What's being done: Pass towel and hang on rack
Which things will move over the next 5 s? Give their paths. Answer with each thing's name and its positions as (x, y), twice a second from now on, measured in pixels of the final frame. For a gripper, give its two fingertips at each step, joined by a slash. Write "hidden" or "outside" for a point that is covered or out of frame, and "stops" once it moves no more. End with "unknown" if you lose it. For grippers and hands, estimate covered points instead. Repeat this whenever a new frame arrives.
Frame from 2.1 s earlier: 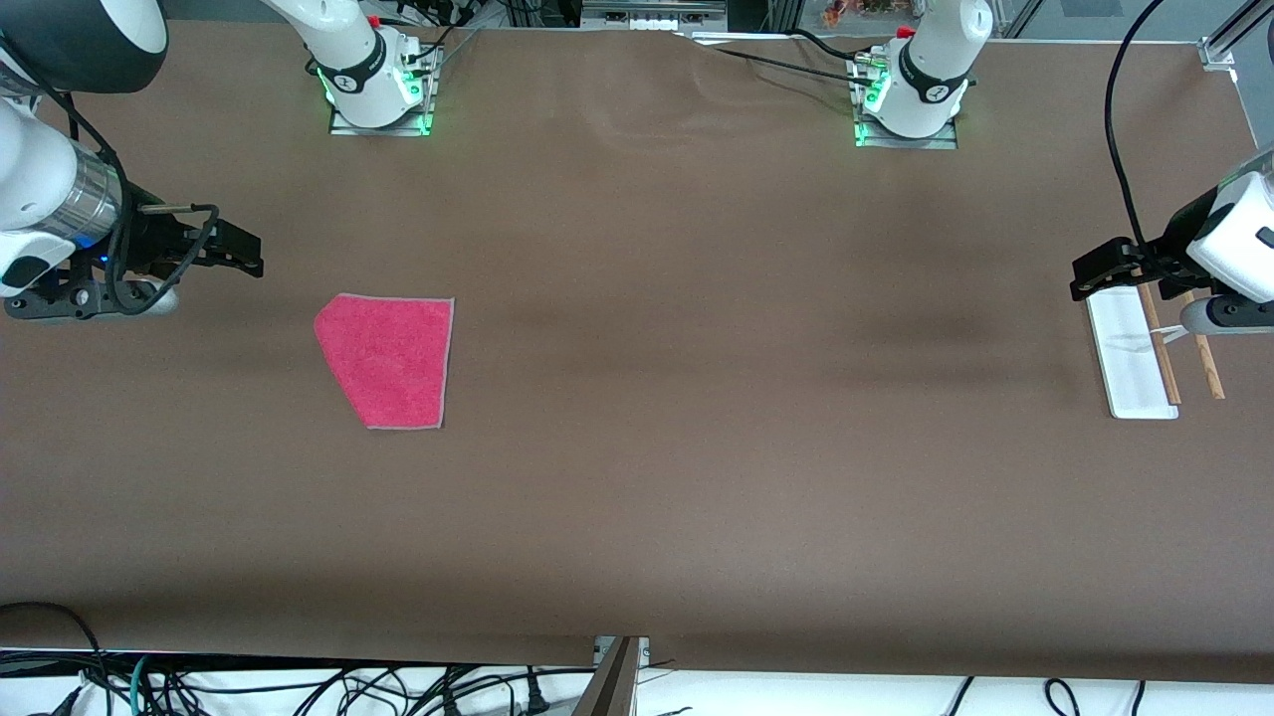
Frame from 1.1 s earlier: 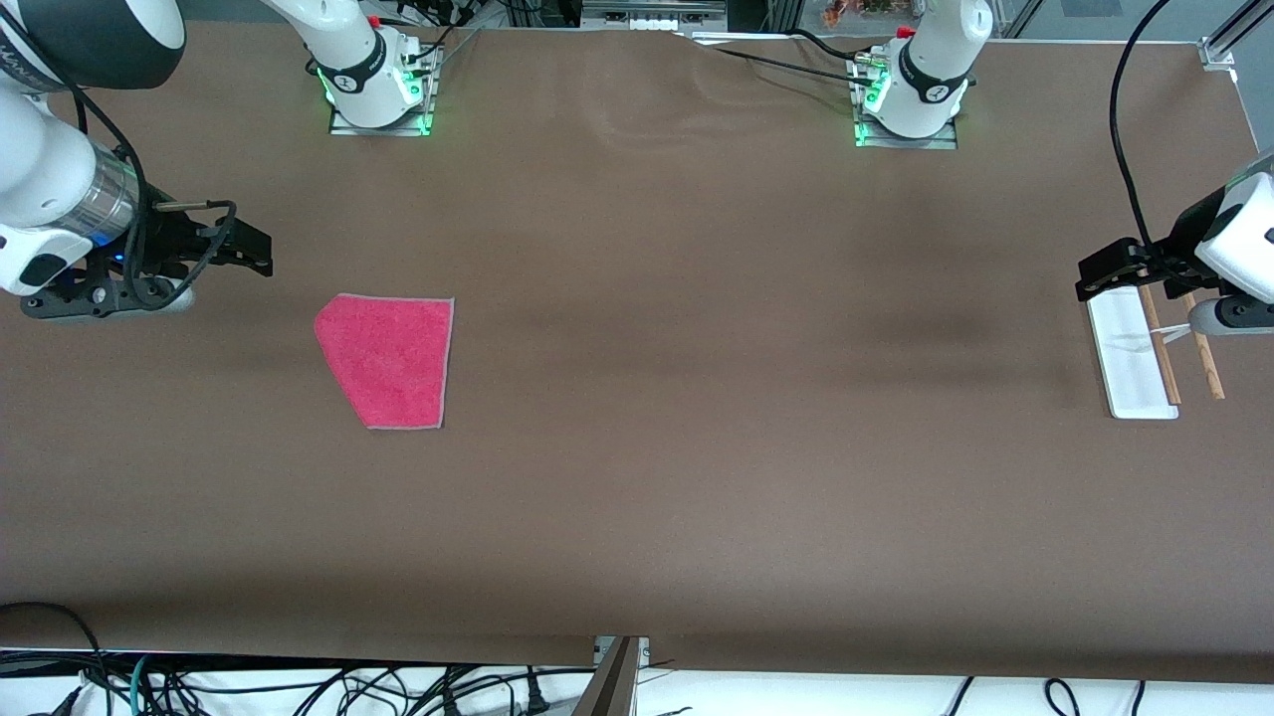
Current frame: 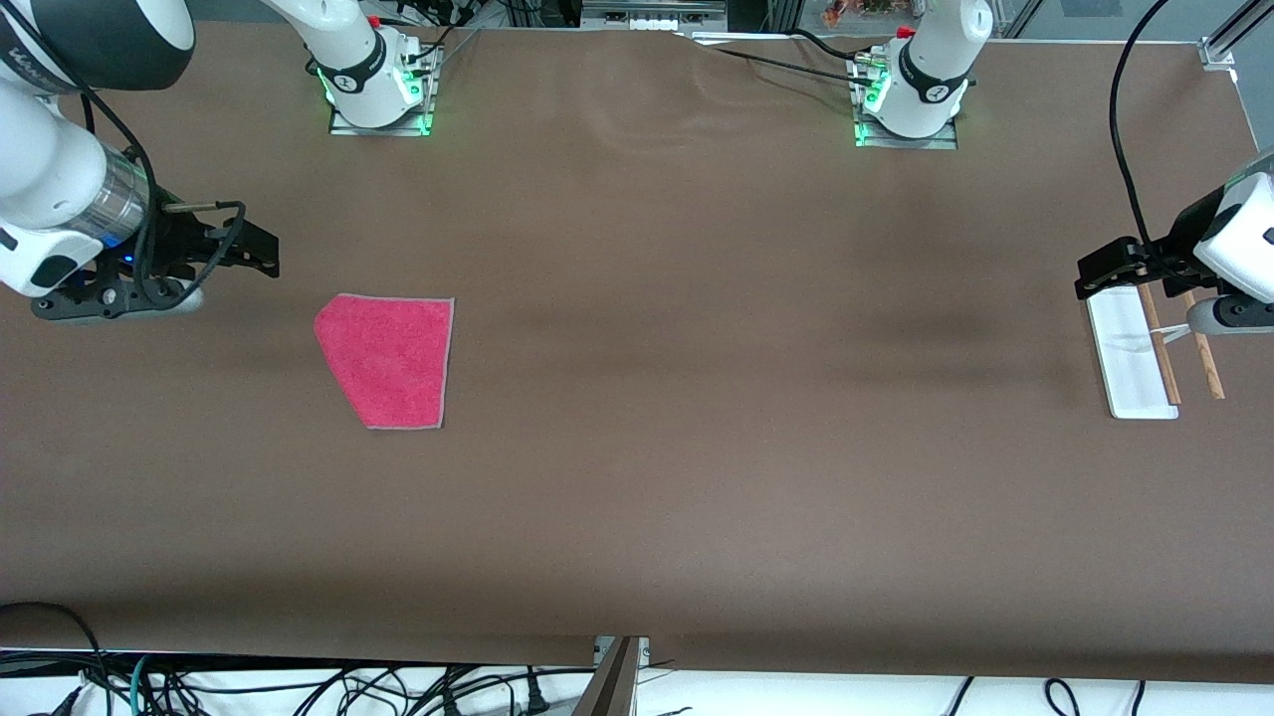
pink towel: (390, 358) (390, 358) (390, 358) (390, 358) (390, 358) (391, 358) (398, 358) (424, 366) (467, 372) (594, 337) (655, 321)
robot's left gripper: (1081, 290)/(1163, 288) (1081, 290)/(1162, 287) (1080, 287)/(1161, 284) (1081, 284)/(1162, 280) (1078, 283)/(1159, 280) (1058, 281)/(1139, 281) (1045, 285)/(1125, 287) (1043, 289)/(1123, 291) (992, 300)/(1057, 306) (853, 307)/(906, 320) (785, 246)/(825, 287)
robot's right gripper: (197, 279)/(273, 272) (298, 354)/(364, 352) (383, 404)/(440, 406) (400, 417)/(452, 421) (409, 414)/(458, 418) (418, 412)/(450, 414) (430, 414)/(431, 414) (433, 410)/(434, 411) (476, 378)/(477, 378) (571, 320)/(572, 320) (647, 274)/(647, 275)

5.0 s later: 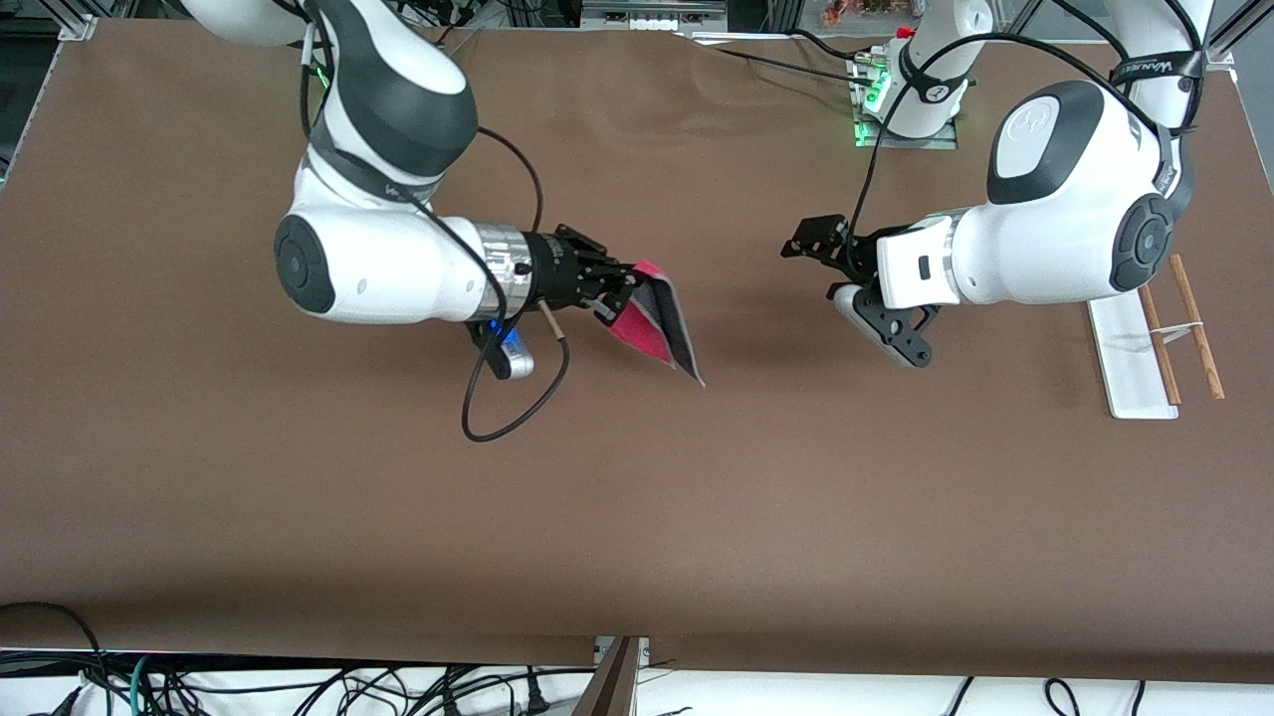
pink towel: (651, 322) (685, 314) (683, 320) (688, 312) (686, 311) (680, 307) (691, 318) (709, 334) (726, 349) (894, 377) (1059, 389)
robot's left gripper: (786, 248)/(827, 288) (736, 213)/(764, 271) (743, 257)/(766, 316) (739, 282)/(748, 348) (735, 287)/(743, 360) (707, 275)/(709, 337) (717, 295)/(717, 306) (732, 301)/(732, 302) (740, 306)/(740, 307) (897, 376)/(897, 377) (1137, 338)/(1138, 339)
robot's right gripper: (642, 275)/(643, 276) (678, 271)/(679, 272) (682, 273)/(682, 274) (685, 270)/(686, 271) (686, 265)/(686, 267) (685, 266)/(686, 267) (686, 266)/(686, 267) (684, 263)/(688, 271) (625, 272)/(651, 327) (483, 290)/(532, 326) (299, 262)/(363, 273)

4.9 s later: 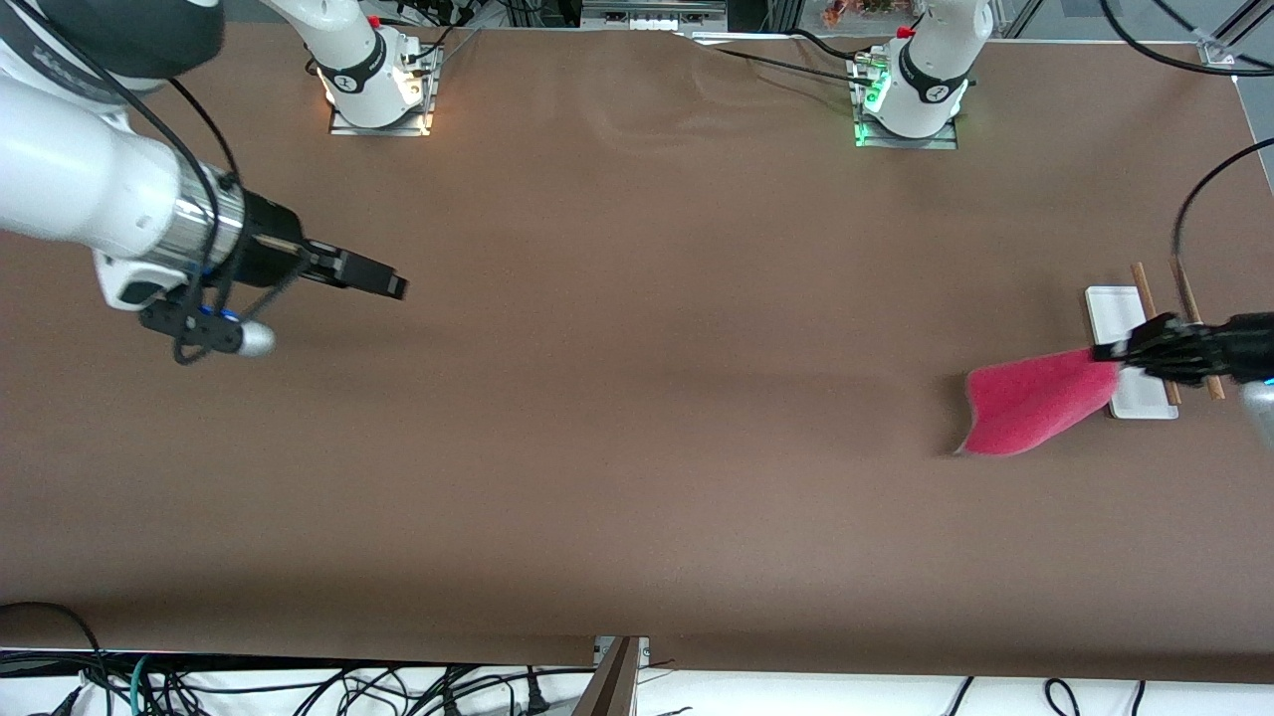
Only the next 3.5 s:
pink towel: (1035, 400) (1158, 347) (1175, 345) (1169, 345) stops
robot's left gripper: (1097, 353)/(1097, 353) (1247, 295)/(1247, 296) (1260, 311)/(1261, 312) (1242, 328)/(1242, 329) (1225, 340)/(1235, 346) (1257, 348)/outside (1262, 343)/outside (1123, 290)/(1205, 294)
robot's right gripper: (336, 273)/(397, 288) (187, 222)/(260, 226) (182, 241)/(259, 240) (187, 250)/(263, 249) (182, 254)/(260, 252) stops

